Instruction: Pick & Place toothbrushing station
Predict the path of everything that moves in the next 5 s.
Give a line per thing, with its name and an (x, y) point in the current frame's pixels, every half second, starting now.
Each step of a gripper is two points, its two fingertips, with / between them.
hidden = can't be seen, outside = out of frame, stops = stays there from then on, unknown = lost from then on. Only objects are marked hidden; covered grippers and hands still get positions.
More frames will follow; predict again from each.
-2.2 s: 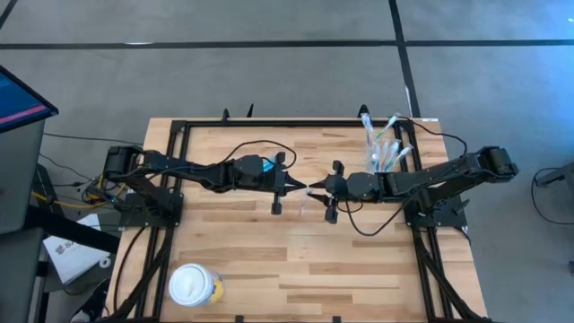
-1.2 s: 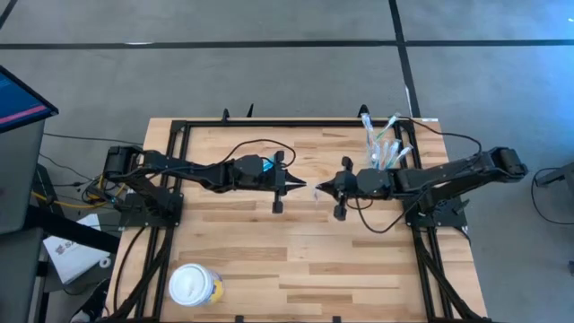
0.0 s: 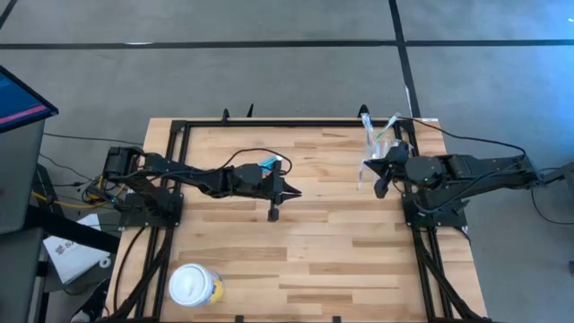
pink wrapped toothbrush: (361, 174) (378, 167) (387, 161) (386, 161) (384, 163) (382, 166) (381, 169) (382, 168) (383, 167) stops
robot's left gripper: (301, 193)/(301, 195) (301, 193)/(301, 195) (301, 193)/(301, 195) (301, 193)/(301, 195) (301, 194)/(301, 195) (301, 195)/(301, 197) (301, 195)/(301, 197) (301, 195)/(301, 197) (295, 183)/(296, 184) (281, 168)/(283, 171) (274, 159)/(278, 166)
robot's right gripper: (365, 162)/(365, 162) (383, 153)/(383, 153) (393, 149)/(393, 149) (394, 147)/(394, 147) (388, 152)/(388, 152) (383, 158)/(383, 158) (382, 162)/(382, 162) (381, 164)/(385, 162) (376, 161)/(380, 158) (366, 168)/(368, 164) (354, 176)/(356, 171)

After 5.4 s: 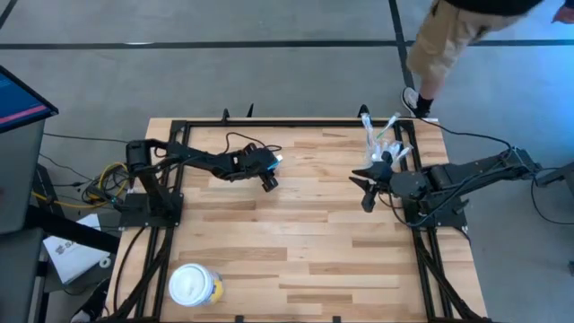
teal toothpaste tube: (268, 164) (268, 165) (267, 165) (270, 167) (281, 177) (291, 187) (301, 197) (307, 203) stops
robot's left gripper: (270, 161)/(274, 168) (268, 160)/(272, 167) (266, 162)/(269, 168) (267, 165)/(268, 167) (283, 179)/(284, 182) (302, 194)/(302, 198) (307, 202)/(307, 205) (308, 204)/(307, 208) stops
robot's right gripper: (350, 177)/(352, 172) (350, 177)/(352, 172) (350, 177)/(352, 172) (350, 177)/(352, 173) (348, 188)/(349, 183) (336, 201)/(337, 195) (331, 205)/(331, 200) (328, 209)/(327, 201) (321, 211)/(320, 199) (319, 211)/(318, 198) (313, 212)/(312, 200)

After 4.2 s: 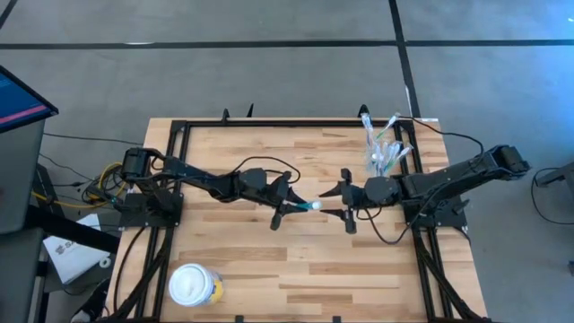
teal toothpaste tube: (306, 205) (306, 206) (305, 206) (305, 205) (314, 197) (326, 187) (339, 174) (352, 159) (364, 146) (371, 142) (375, 143)
robot's right gripper: (320, 211)/(320, 198) (315, 212)/(314, 199) (313, 210)/(313, 203) (314, 209)/(313, 204) (318, 208)/(318, 202) (325, 198)/(325, 193) (344, 173)/(346, 168) (354, 159)/(356, 155) (361, 148)/(364, 144) (365, 144)/(368, 140) (373, 145)/(377, 141)

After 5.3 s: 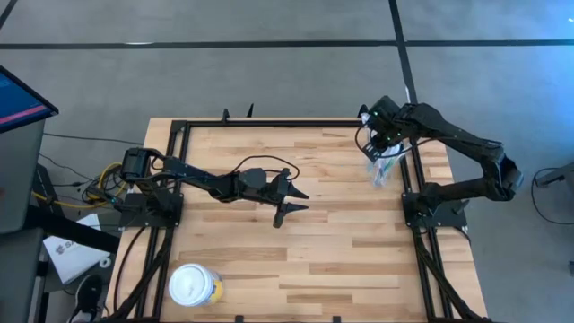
teal toothpaste tube: (375, 144) (377, 148) (378, 154) (374, 161) stops
robot's right gripper: (374, 145)/(378, 141) (382, 141)/(386, 139) (380, 145)/(384, 142) (380, 151)/(383, 148) (379, 151)/(382, 149) (379, 152)/(383, 149) (379, 152)/(383, 149) (379, 152)/(383, 149) (378, 151)/(382, 147) (369, 150)/(374, 146) (354, 148)/(357, 144)

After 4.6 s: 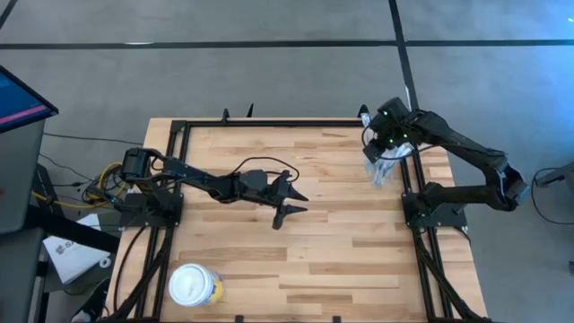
robot's left gripper: (308, 201)/(307, 210) (308, 201)/(308, 210) (308, 201)/(308, 210) (301, 195)/(300, 204) (273, 186)/(274, 195) (247, 179)/(248, 187) (232, 177)/(233, 186) (229, 176)/(230, 184) (229, 179)/(230, 188) (221, 178)/(221, 187) (227, 182)/(228, 190)
robot's right gripper: (367, 149)/(371, 145) (348, 149)/(351, 144) (326, 169)/(325, 163) (320, 188)/(319, 181) (326, 193)/(325, 186) (341, 191)/(341, 184) (358, 192)/(357, 187) (362, 192)/(362, 187) stops

